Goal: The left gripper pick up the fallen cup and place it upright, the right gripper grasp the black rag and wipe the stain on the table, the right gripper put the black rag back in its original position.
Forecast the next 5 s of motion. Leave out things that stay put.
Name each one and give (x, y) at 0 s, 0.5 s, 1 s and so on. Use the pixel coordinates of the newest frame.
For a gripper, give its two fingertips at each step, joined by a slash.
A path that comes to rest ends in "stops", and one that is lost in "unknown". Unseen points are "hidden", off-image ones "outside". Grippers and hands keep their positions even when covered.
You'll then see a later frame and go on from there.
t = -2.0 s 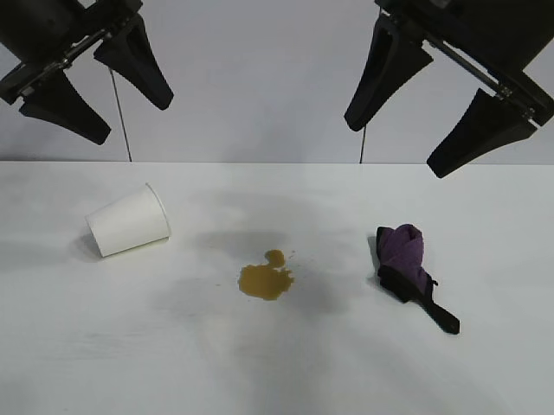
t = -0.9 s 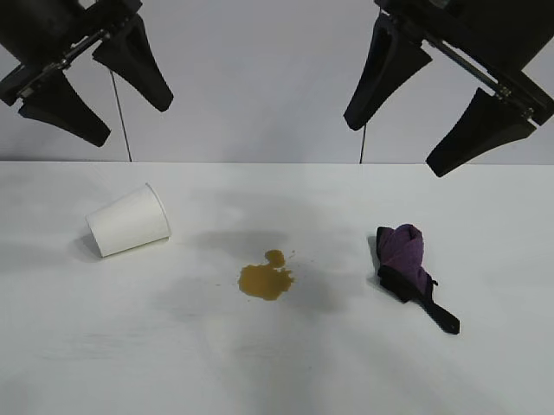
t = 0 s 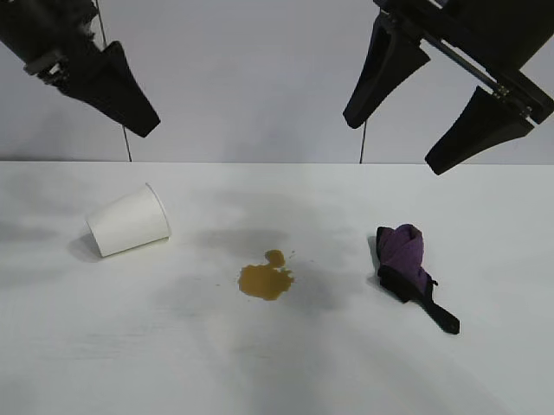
white paper cup: (129, 221) (129, 221) (129, 221) (129, 221) (129, 221) (126, 223) (126, 222) (125, 221) (135, 137) (145, 103) (153, 136)
robot's left gripper: (136, 128)/(150, 141) (129, 145)/(124, 176) (118, 174)/(120, 203) (123, 194)/(127, 223) (136, 202)/(145, 228) (140, 215)/(149, 240) (136, 224)/(145, 250) (138, 224)/(146, 244) (141, 136)/(159, 149) (156, 110)/(171, 111) (174, 142)/(179, 153)
robot's right gripper: (369, 137)/(420, 165) (369, 137)/(420, 165) (368, 136)/(419, 163) (366, 131)/(416, 158) (366, 131)/(416, 157) (366, 130)/(415, 157) (365, 130)/(415, 157) (365, 130)/(415, 157) (365, 129)/(415, 156) (364, 127)/(414, 153) (363, 124)/(412, 151)

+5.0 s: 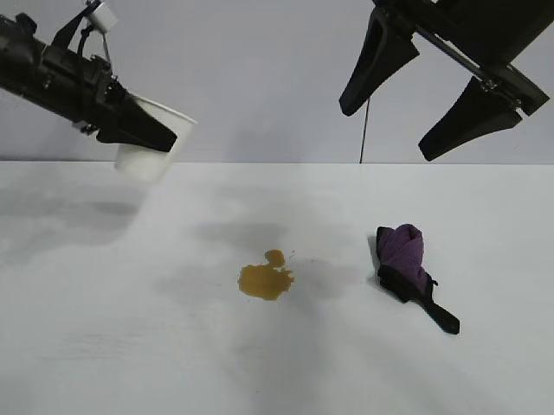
white paper cup: (153, 139) (138, 153) (126, 201) (124, 212) (121, 214) (125, 222) (108, 214) (109, 226) (107, 224) (93, 215) (93, 233)
robot's left gripper: (172, 145)/(177, 157) (158, 153)/(164, 167) (148, 201)/(156, 220) (145, 210)/(152, 231) (143, 212)/(149, 234) (154, 230)/(158, 253) (129, 217)/(134, 239) (130, 233)/(135, 254) (132, 231)/(137, 252) (115, 220)/(119, 239) (118, 242)/(122, 261)
robot's right gripper: (363, 124)/(412, 151) (363, 124)/(412, 150) (363, 123)/(412, 150) (363, 123)/(412, 150) (363, 123)/(412, 150) (361, 120)/(409, 147) (358, 115)/(406, 143) stops

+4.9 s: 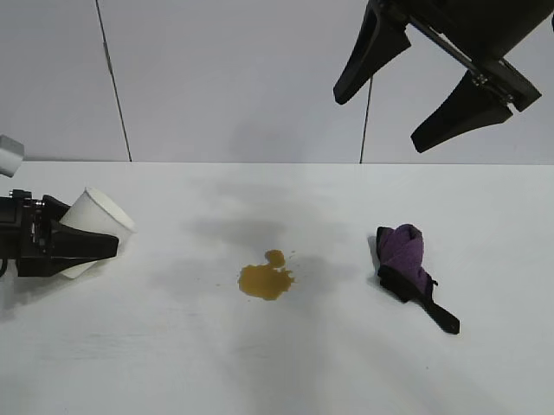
white paper cup: (93, 233) (93, 232) (108, 224) (104, 224) stops
robot's left gripper: (118, 243)/(122, 261) (117, 242)/(122, 260) (114, 212)/(120, 234) (114, 212)/(120, 234) (114, 211)/(120, 236) (106, 164)/(114, 189) outside outside stops

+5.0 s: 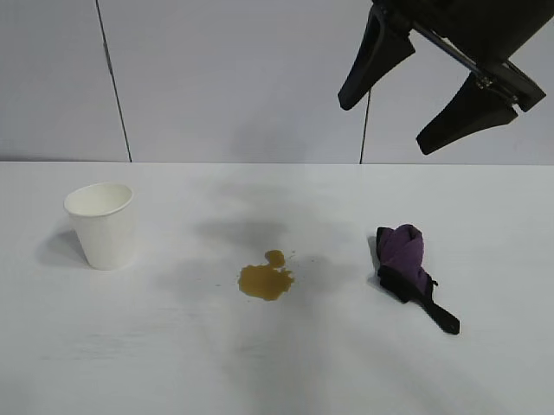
black and purple rag: (409, 271) (409, 271) (409, 271) (409, 271) (409, 271) (409, 271) (409, 271) (409, 271) (413, 272) (408, 217) (344, 218)
robot's right gripper: (362, 118)/(410, 145) (362, 119)/(410, 146) (362, 120)/(410, 146) (389, 151)/(441, 171) (412, 210)/(466, 218) (395, 238)/(437, 244) (390, 258)/(431, 264) (393, 259)/(424, 264) (402, 269)/(411, 271) (399, 217)/(406, 218) (304, 212)/(311, 212)

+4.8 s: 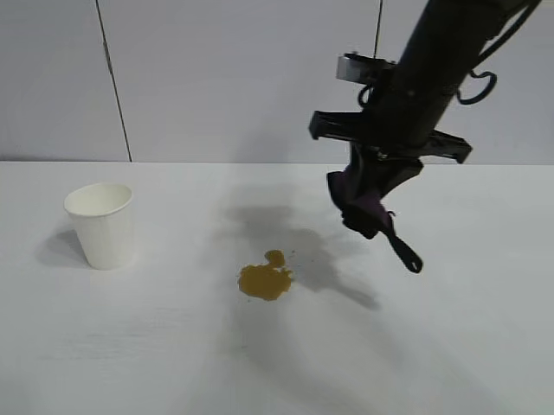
black and purple rag: (366, 210) (311, 230) (273, 250) (272, 267) (275, 281) (285, 278) (296, 271) (290, 278) (271, 274) (255, 275) (262, 287)
robot's right gripper: (359, 207)/(366, 207) (269, 227)/(276, 227) (264, 252)/(272, 252) (261, 253)/(269, 253) (263, 272)/(270, 272) (273, 281)/(280, 281) (285, 262)/(292, 261) (283, 276)/(290, 275) (260, 282)/(267, 282) (243, 263)/(250, 264) (246, 281)/(254, 282)

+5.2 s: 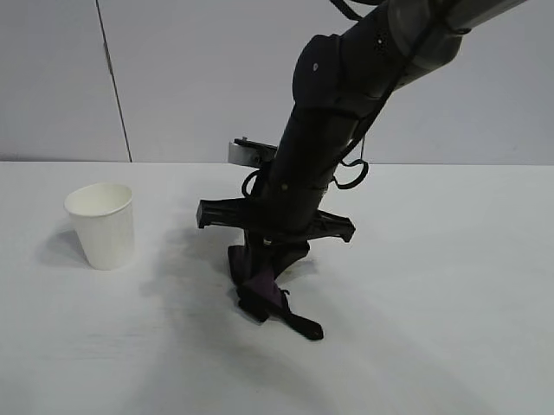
black and purple rag: (265, 288) (295, 264) (256, 284) (230, 297) (276, 278) (311, 263) (285, 279) (259, 291) (295, 279) (274, 280) (287, 271)
robot's right gripper: (254, 284)/(261, 284) (284, 259)/(291, 257) (254, 272)/(262, 272) (214, 291)/(222, 291) (262, 273)/(269, 271) (301, 260)/(308, 259) (276, 276)/(283, 276) (238, 290)/(246, 289) (284, 281)/(291, 279) (272, 274)/(279, 273) (271, 267)/(278, 266)

